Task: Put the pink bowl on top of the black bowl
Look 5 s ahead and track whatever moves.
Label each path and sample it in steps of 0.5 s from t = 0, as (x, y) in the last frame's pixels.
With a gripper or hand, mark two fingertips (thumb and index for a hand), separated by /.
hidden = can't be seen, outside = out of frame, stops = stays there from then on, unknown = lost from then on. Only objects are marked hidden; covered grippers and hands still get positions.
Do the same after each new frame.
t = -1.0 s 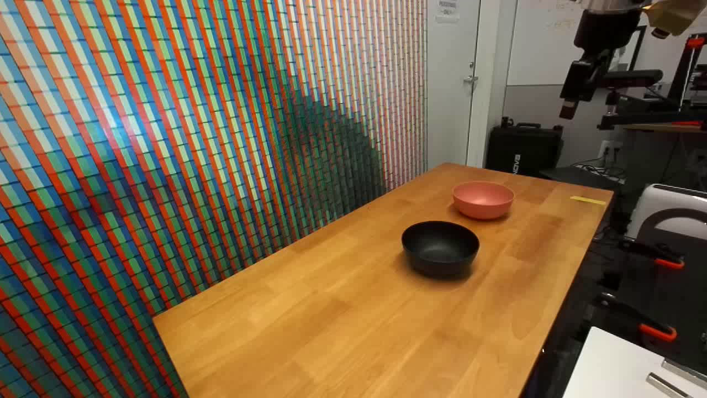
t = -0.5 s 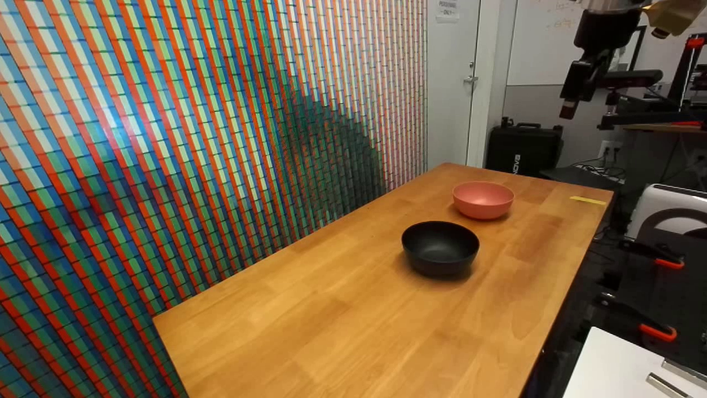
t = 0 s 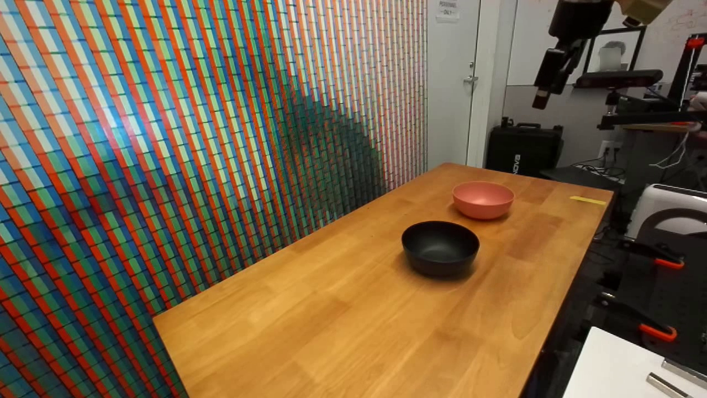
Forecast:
pink bowl: (483, 200) (483, 200) (483, 200) (483, 200) (483, 200) (482, 199) (476, 196) (471, 192) (444, 184) (431, 201) (439, 220)
white VR controller: hidden hidden hidden (654, 192) (658, 202) (662, 206) (672, 186) (681, 165) (699, 161) hidden hidden
human hand: outside outside outside (651, 193)/(639, 197) (656, 202)/(643, 206) (661, 205)/(648, 207) (670, 184)/(656, 183) (679, 163)/(663, 159) (696, 156)/(682, 149) outside (705, 173)/(699, 165)
gripper: (554, 93)/(539, 107) (508, 98)/(491, 106) (488, 149)/(473, 157) (480, 172)/(465, 182) (482, 190)/(467, 203) (481, 205)/(468, 216) (474, 212)/(470, 215) (463, 203)/(461, 204) (432, 188)/(431, 189) (425, 214)/(425, 216) (441, 232)/(442, 234)

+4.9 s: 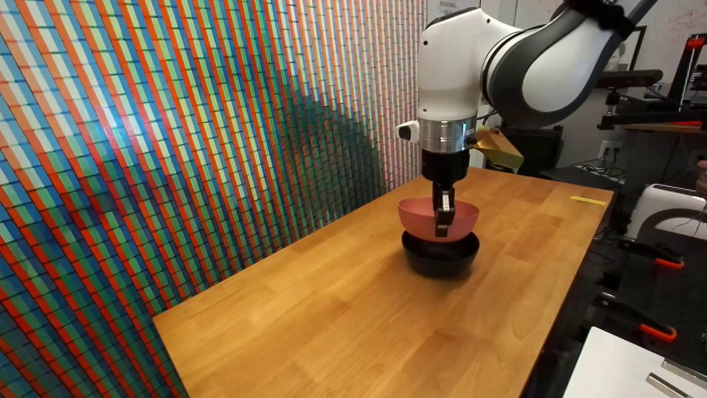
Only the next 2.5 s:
pink bowl: (439, 219) (440, 227) (440, 235) (436, 242) stops
gripper: (440, 233)/(440, 235) (446, 225)/(446, 228) (448, 224)/(450, 232) (447, 215)/(452, 239) (447, 186)/(446, 203) (459, 130)/(452, 138)

